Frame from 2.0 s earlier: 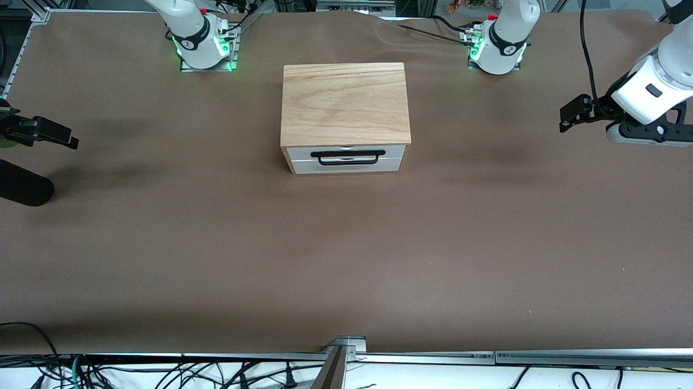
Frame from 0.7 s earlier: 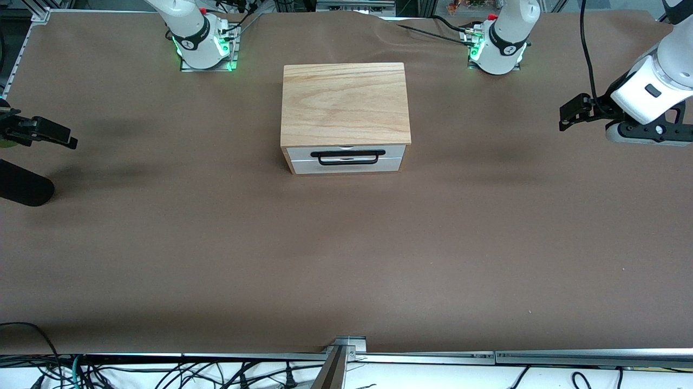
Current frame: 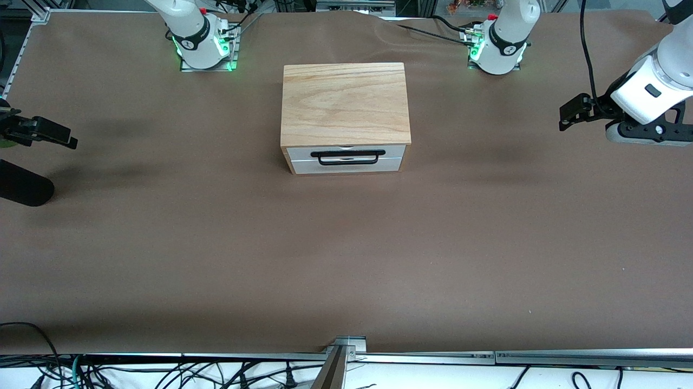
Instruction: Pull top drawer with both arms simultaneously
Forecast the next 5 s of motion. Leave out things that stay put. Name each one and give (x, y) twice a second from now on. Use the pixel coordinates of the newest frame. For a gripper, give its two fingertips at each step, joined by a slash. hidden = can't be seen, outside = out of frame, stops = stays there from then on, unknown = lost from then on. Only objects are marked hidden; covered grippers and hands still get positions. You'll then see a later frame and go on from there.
robot's left gripper: (562, 126)/(604, 129) (562, 126)/(604, 129) (560, 129)/(601, 132) (544, 154)/(583, 158) (499, 177)/(531, 181) (443, 177)/(466, 181) (419, 172)/(432, 182) (380, 157)/(386, 172) (372, 153)/(375, 164) (369, 153)/(370, 161) (368, 152)/(368, 158)
robot's right gripper: (33, 142)/(74, 145) (33, 142)/(74, 145) (38, 145)/(78, 147) (68, 155)/(107, 155) (137, 177)/(161, 175) (217, 206)/(231, 204) (271, 200)/(276, 191) (303, 185)/(308, 172) (320, 179)/(323, 165) (326, 169)/(327, 153) (328, 166)/(329, 155)

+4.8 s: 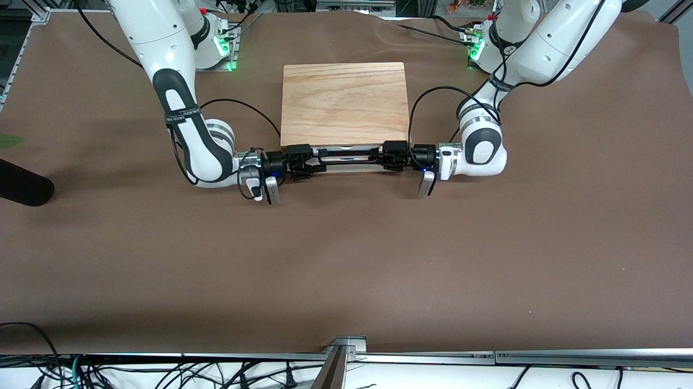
robot's right gripper: (327, 167)/(328, 152) (329, 164)/(330, 156) (330, 163)/(330, 157) (330, 162)/(330, 158) (327, 168)/(328, 164) (329, 175)/(329, 171) (331, 172)/(331, 168) (330, 169)/(331, 165) (331, 164)/(331, 160) stops

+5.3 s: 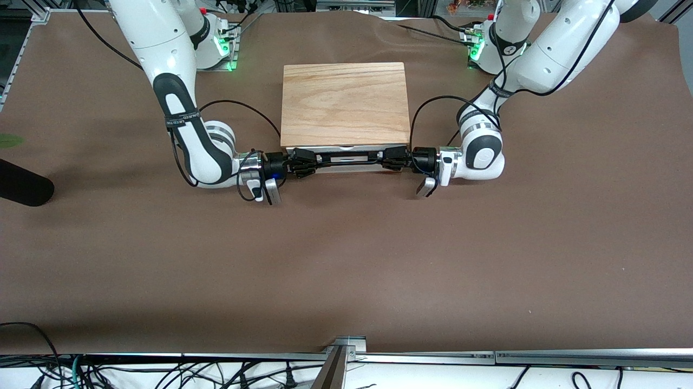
white-fronted wooden top drawer with black handle: (346, 121) (346, 129) (346, 138) (346, 149) (346, 157) stops
robot's left gripper: (368, 156)/(368, 159) (369, 165)/(369, 168) (370, 177)/(369, 179) (371, 188)/(371, 189) (371, 198)/(371, 198) (378, 203)/(377, 202) (389, 200)/(388, 200) (455, 204)/(461, 207) (506, 171)/(529, 179) (558, 125)/(596, 133) (571, 122)/(613, 128)
robot's right gripper: (331, 162)/(331, 159) (332, 171)/(332, 168) (331, 182)/(331, 180) (331, 192)/(332, 190) (331, 201)/(331, 199) (329, 206)/(329, 203) (298, 232)/(301, 224) (240, 235)/(255, 225) (163, 220)/(191, 211) (103, 191)/(140, 188) (17, 164)/(67, 162)

